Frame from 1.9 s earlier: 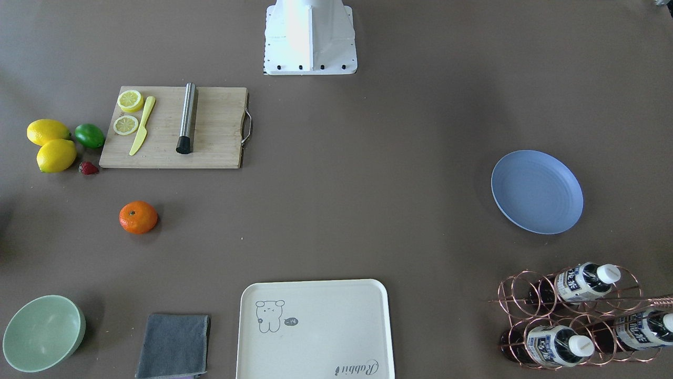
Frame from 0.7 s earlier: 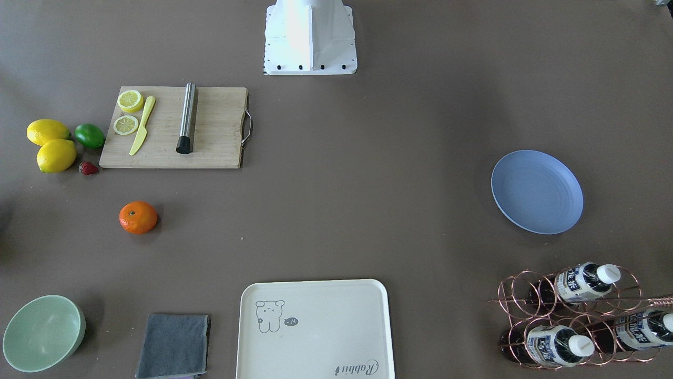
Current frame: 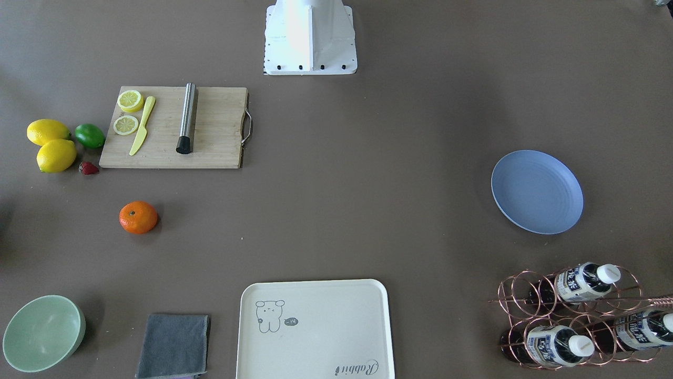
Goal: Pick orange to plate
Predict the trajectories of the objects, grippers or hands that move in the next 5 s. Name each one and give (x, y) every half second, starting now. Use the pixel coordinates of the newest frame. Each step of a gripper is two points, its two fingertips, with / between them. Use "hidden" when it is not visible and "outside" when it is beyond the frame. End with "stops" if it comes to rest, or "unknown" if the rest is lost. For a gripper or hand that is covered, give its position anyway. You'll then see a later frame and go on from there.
robot's left gripper: outside outside outside outside outside outside outside/(644, 188) (628, 197)/(593, 192) (598, 199)/(566, 192) (592, 199)/(562, 193) (577, 199)/(569, 197)

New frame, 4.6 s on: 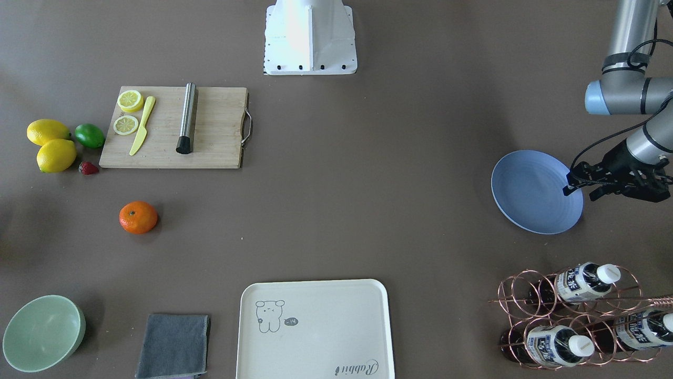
blue plate: (537, 192) (526, 196) (515, 200) (490, 202) (429, 198) (369, 193) (330, 184) (316, 181) (312, 187) stops
robot's left gripper: (590, 199)/(563, 194) (574, 198)/(571, 198) (563, 207)/(562, 207) (539, 205)/(538, 205) (483, 202)/(482, 202) (414, 190)/(413, 190) (372, 177)/(371, 177) (348, 166)/(347, 166) (354, 176)/(352, 176) (365, 177)/(343, 177) (373, 176)/(339, 177)
robot's right gripper: outside outside outside outside (69, 217)/(21, 216) (119, 237)/(77, 236) (140, 239)/(99, 237) (145, 237)/(104, 235) (142, 235)/(102, 233) (147, 229)/(108, 227) (156, 222)/(118, 220)

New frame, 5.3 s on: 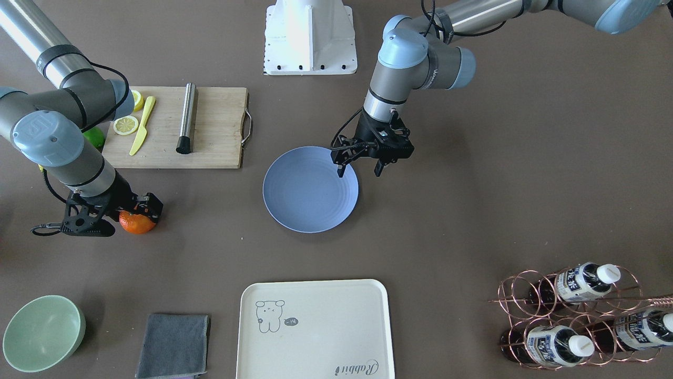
orange: (138, 218) (170, 208) (204, 198) (244, 190) (284, 182) (310, 179) (309, 185) stops
robot's left gripper: (374, 176)/(340, 177) (381, 180)/(346, 180) (438, 203)/(399, 198) (502, 199)/(460, 191) (537, 201)/(493, 197) (543, 201)/(500, 197) (542, 202)/(500, 198) (541, 201)/(499, 197) (564, 189)/(521, 186) (672, 158)/(621, 154) outside
robot's right gripper: (156, 219)/(119, 218) (165, 211)/(134, 212) (225, 197)/(193, 199) (294, 171)/(263, 174) (318, 175)/(290, 178) (325, 179)/(296, 182) (321, 189)/(292, 191) (337, 183)/(299, 185) (289, 160)/(245, 158) (129, 153)/(77, 155) outside

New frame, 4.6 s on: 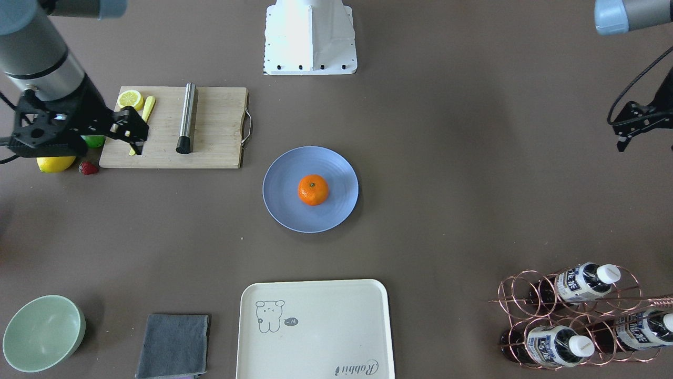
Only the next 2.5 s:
robot's left gripper: outside/(650, 148) outside outside outside stops
robot's right gripper: (91, 152)/(38, 155) outside outside outside outside outside

